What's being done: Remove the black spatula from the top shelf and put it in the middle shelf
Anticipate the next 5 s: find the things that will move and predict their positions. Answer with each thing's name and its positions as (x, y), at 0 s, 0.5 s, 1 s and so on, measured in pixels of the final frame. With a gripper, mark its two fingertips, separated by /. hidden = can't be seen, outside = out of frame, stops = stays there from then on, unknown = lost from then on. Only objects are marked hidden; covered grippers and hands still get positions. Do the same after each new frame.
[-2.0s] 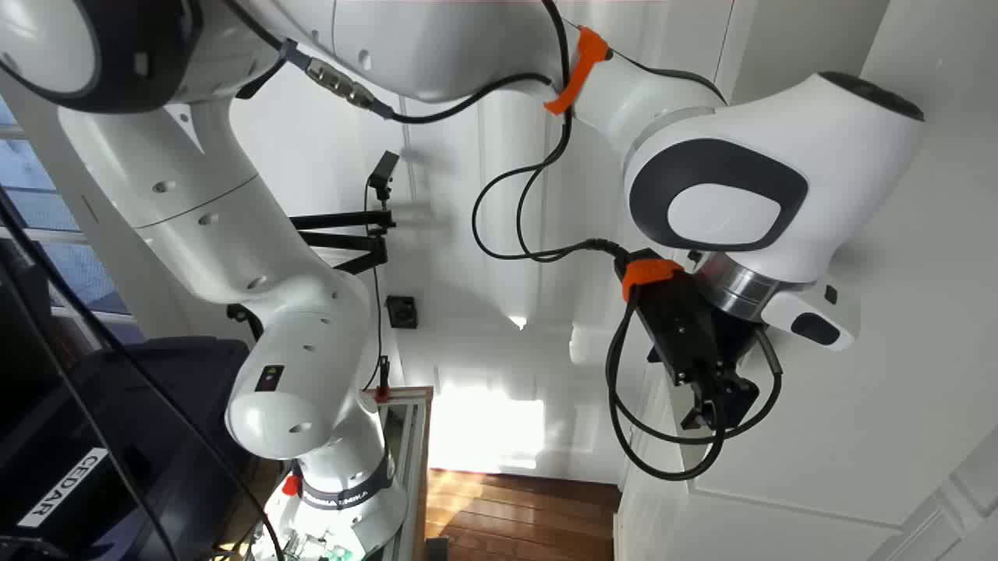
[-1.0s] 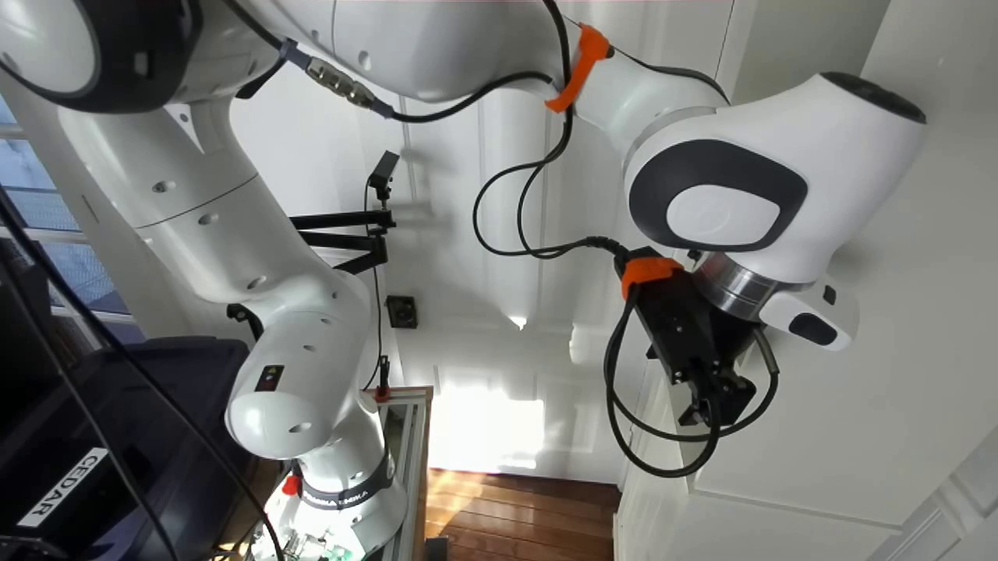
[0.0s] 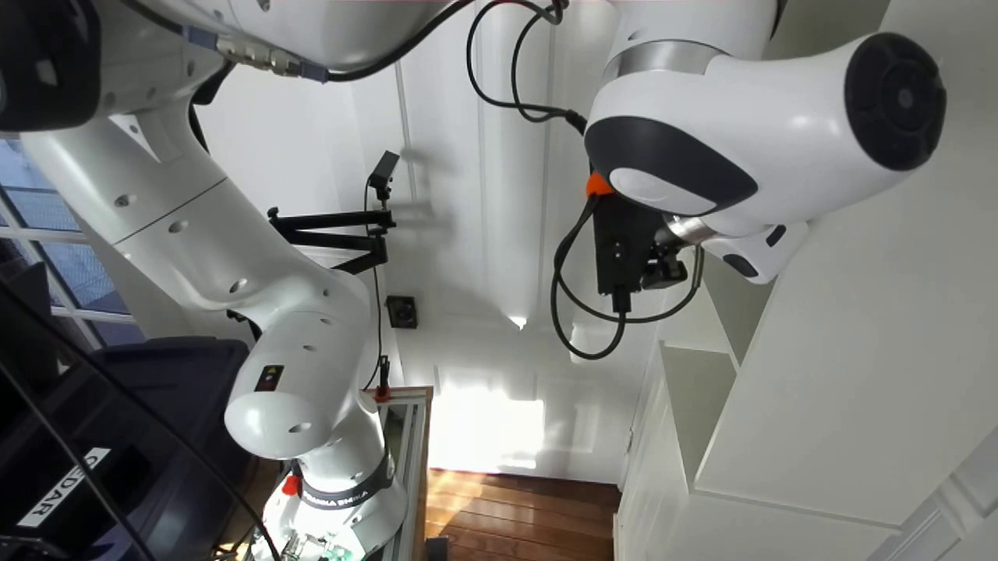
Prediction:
gripper: (633, 272)/(628, 209) (630, 239)/(627, 177) (677, 204)/(680, 140) (707, 189)/(713, 127) (720, 170)/(724, 138) (721, 172)/(724, 148) (731, 156)/(732, 147) (726, 136)/(727, 130) (699, 127)/(699, 123) (664, 121)/(664, 117) (623, 129)/(623, 125)

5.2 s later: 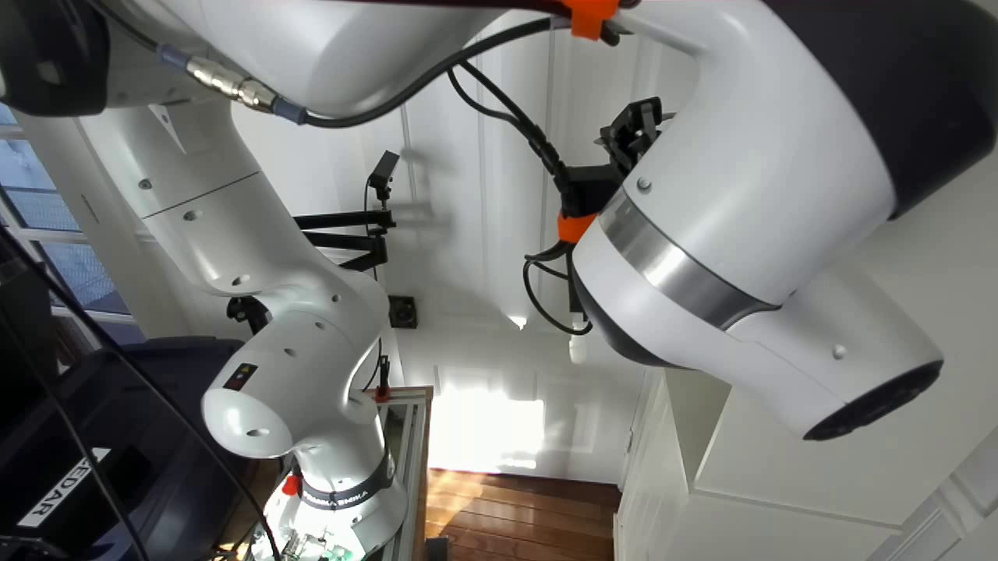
black spatula: hidden (661, 165) (660, 207) hidden hidden hidden hidden hidden hidden hidden hidden
gripper: (605, 142)/(605, 138) (563, 172)/(563, 168) (573, 206)/(574, 202) (611, 242)/(612, 239) (640, 249)/(641, 246) (673, 261)/(674, 258) (690, 271)/(690, 269) (693, 276)/(693, 273) (687, 317)/(694, 294) (683, 327)/(699, 279) (684, 330)/(702, 276)

